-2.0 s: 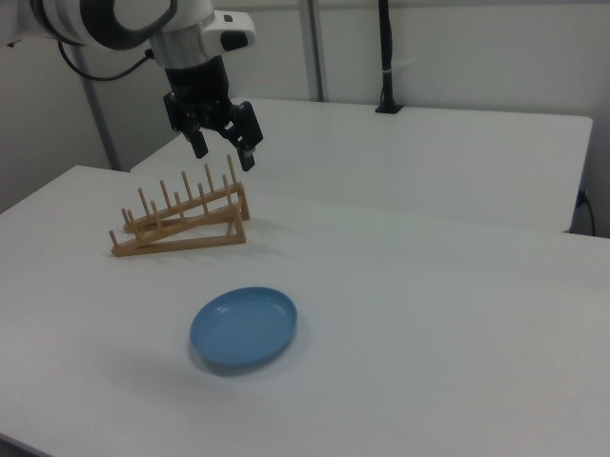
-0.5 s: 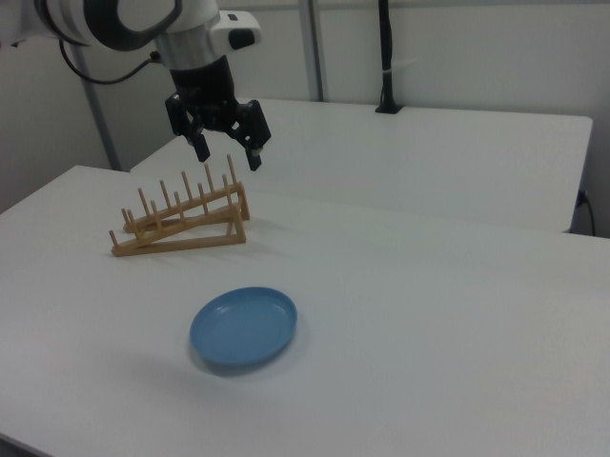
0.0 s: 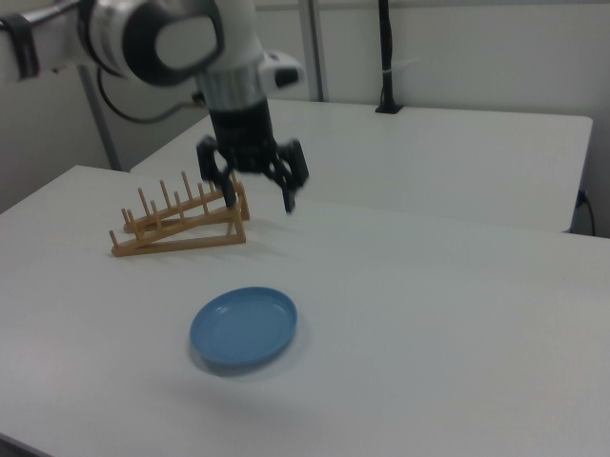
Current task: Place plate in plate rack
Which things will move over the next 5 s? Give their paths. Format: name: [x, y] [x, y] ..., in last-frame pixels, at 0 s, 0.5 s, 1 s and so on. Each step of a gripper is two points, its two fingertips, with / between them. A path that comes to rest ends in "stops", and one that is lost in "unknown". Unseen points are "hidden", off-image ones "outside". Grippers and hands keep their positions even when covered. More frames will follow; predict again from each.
blue plate: [244, 328] [244, 328] [244, 328] [247, 326] [252, 323] [257, 319] [248, 249] [239, 179] [226, 133] [208, 130] [190, 127]
gripper: [291, 212]/[237, 208] [302, 311]/[257, 292] [299, 356]/[266, 329] [308, 366]/[282, 341] [295, 357]/[286, 348] [293, 346]/[291, 344] [308, 299]/[306, 297] [288, 214]/[286, 213] [254, 126]/[252, 125] [224, 115]/[222, 115] [201, 132]/[199, 131]

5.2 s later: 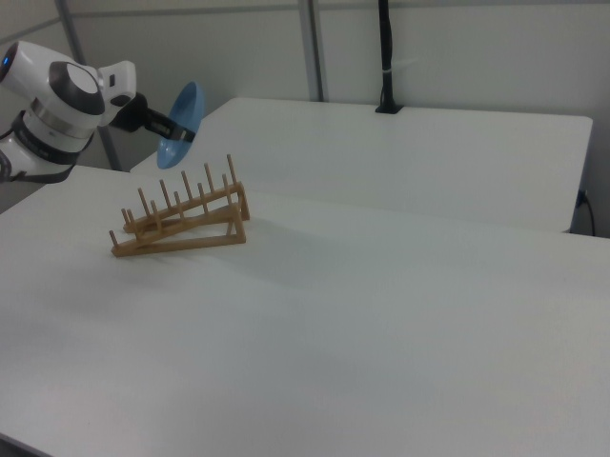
blue plate: [181, 126] [178, 136] [175, 147] [171, 159] [164, 174] [164, 178] [168, 174] [173, 170] stops
gripper: [192, 138]/[191, 137] [182, 150]/[181, 149] [178, 159]/[178, 158] [173, 168]/[172, 168] [172, 173]/[169, 171] [174, 175]/[167, 170] [175, 182]/[167, 176] [172, 184]/[171, 184] [172, 185]/[171, 184] [169, 186]/[169, 185] [163, 193]/[163, 191]

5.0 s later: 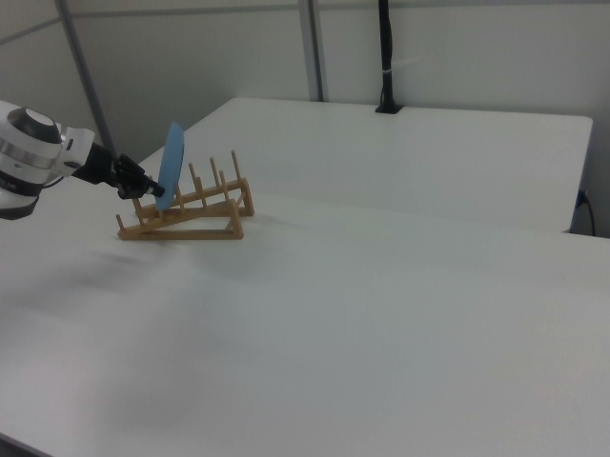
blue plate: [171, 167] [168, 162] [165, 160] [164, 160] [163, 161] [161, 162] [159, 165] [158, 173] [159, 177] stops
wooden plate rack: [190, 208] [187, 208] [183, 208] stops
gripper: [163, 193]/[163, 191] [156, 194]/[156, 192] [154, 184]/[154, 183] [151, 190]/[151, 188] [145, 192]/[145, 190] [145, 193]/[146, 192] [145, 198]/[145, 196] [144, 217]/[150, 200] [136, 204]/[147, 173] [137, 171]/[149, 138] [147, 153]/[159, 120]

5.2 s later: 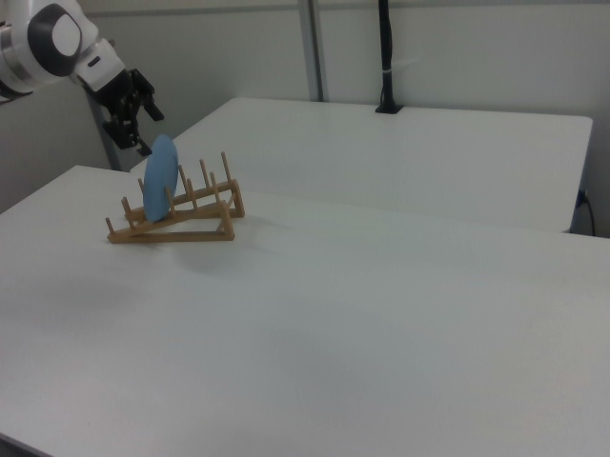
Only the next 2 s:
gripper: [151, 154]/[162, 122] [168, 157]/[174, 128] [194, 156]/[182, 135] [230, 162]/[195, 151] [239, 161]/[198, 153]

